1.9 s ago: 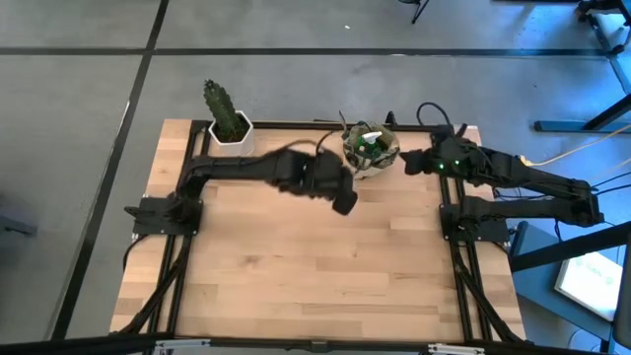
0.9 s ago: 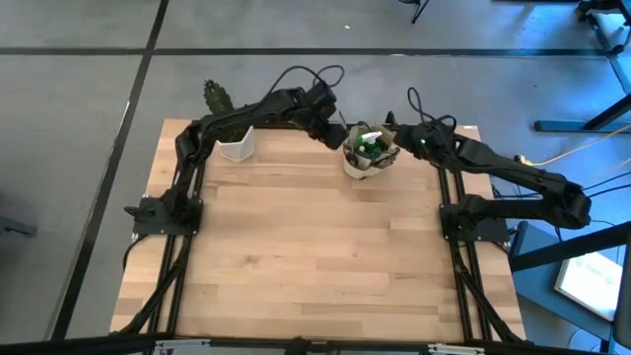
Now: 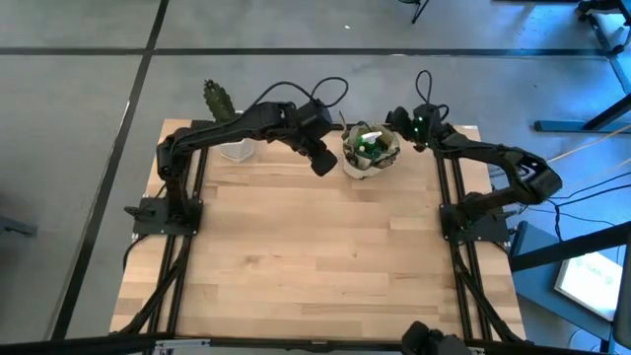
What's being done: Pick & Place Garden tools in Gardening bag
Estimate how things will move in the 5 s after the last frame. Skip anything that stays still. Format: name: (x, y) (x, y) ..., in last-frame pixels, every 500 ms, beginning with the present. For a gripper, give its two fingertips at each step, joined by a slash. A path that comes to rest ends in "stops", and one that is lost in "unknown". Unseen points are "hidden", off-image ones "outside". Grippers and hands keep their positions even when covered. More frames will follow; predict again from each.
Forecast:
camouflage gardening bag: (371, 151) (369, 151) (361, 155) (355, 164) (349, 178) (342, 189) stops
robot's left gripper: (326, 155)/(326, 155) (324, 160)/(324, 160) (324, 162)/(324, 162) (324, 162)/(324, 162) (324, 162)/(324, 162) (325, 164)/(325, 164) (331, 158)/(331, 158) (344, 156)/(344, 156) (350, 156)/(350, 156) (350, 156)/(349, 163) (346, 167)/(346, 174)
robot's right gripper: (396, 124)/(396, 124) (378, 124)/(378, 124) (361, 122)/(361, 122) (353, 133)/(353, 133) (343, 146)/(343, 146) (333, 161)/(333, 161) (332, 144)/(332, 144) (362, 126)/(362, 126) (383, 120)/(382, 118) (378, 128)/(375, 120) (379, 134)/(375, 125)

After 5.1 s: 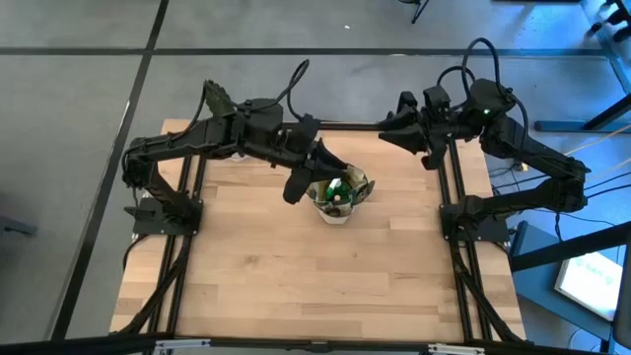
robot's left gripper: (346, 168)/(345, 175) (343, 175)/(343, 180) (351, 175)/(351, 180) (354, 182)/(354, 187) (355, 178)/(356, 183) (355, 170)/(356, 175) (357, 168)/(358, 173) (357, 166)/(358, 171) stops
robot's right gripper: (378, 135)/(375, 126) (378, 143)/(374, 135) (444, 167)/(430, 153) (412, 183)/(401, 172) (403, 202)/(403, 202) (423, 203)/(423, 203) (427, 205)/(427, 205) (420, 211)/(420, 211) (414, 214)/(414, 214) (402, 215)/(402, 215) (398, 215)/(398, 215)

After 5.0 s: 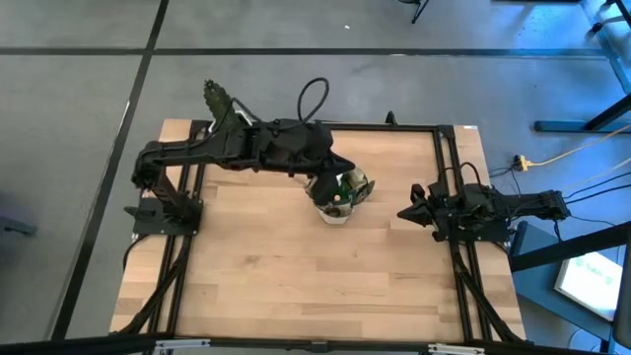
robot's left gripper: (354, 168)/(354, 168) (341, 181)/(341, 181) (315, 219)/(315, 219) (266, 213)/(266, 213) (254, 200)/(254, 201) stops

